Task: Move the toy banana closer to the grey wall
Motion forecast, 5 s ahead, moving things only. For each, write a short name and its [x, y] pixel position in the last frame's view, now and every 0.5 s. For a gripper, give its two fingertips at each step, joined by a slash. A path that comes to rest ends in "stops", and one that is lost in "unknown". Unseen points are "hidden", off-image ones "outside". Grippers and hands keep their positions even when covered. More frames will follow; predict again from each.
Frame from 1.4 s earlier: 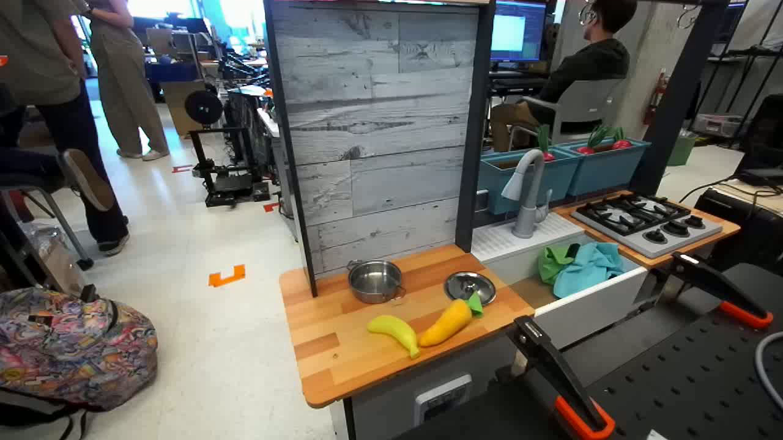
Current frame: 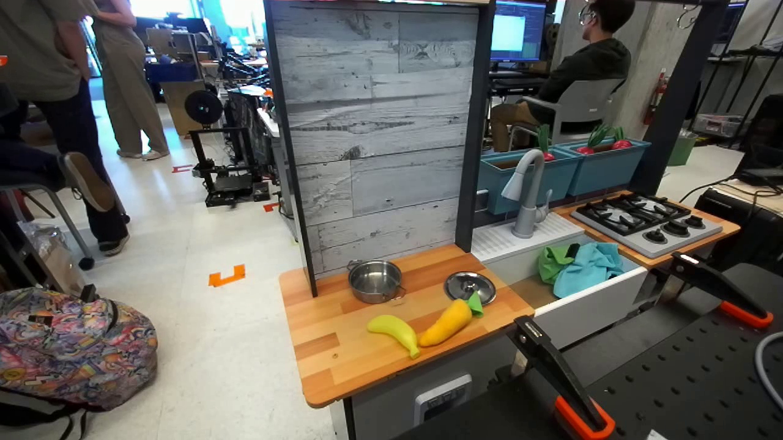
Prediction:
yellow toy banana: [395, 331] [395, 331] [395, 331] [395, 331] [395, 331] [395, 331] [395, 331] [395, 331] [393, 334] [385, 324] [377, 315]
gripper: outside [605, 42]/[556, 26] [522, 159]/[474, 147] [474, 228]/[426, 226] [463, 243]/[417, 242] [450, 251]/[403, 248] [444, 297]/[397, 300] [429, 319]/[383, 328] [404, 327]/[385, 331] [397, 322]/[387, 324] [388, 334]/[380, 335]

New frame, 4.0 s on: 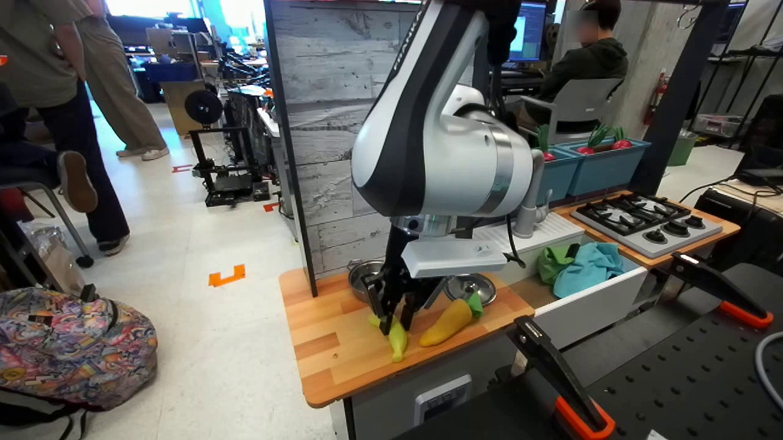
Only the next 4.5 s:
yellow toy banana: [393, 334] [385, 324] [377, 315] [388, 283] [411, 236] [431, 244] [442, 253] [438, 258] stops
gripper: [404, 327]/[385, 331] [397, 322]/[387, 324] [388, 334]/[380, 335] [385, 266]/[377, 264] [417, 238]/[410, 236] [446, 245]/[439, 243] [450, 256]/[443, 253] [447, 264]/[434, 258] [452, 265]/[417, 250] [453, 266]/[408, 250]

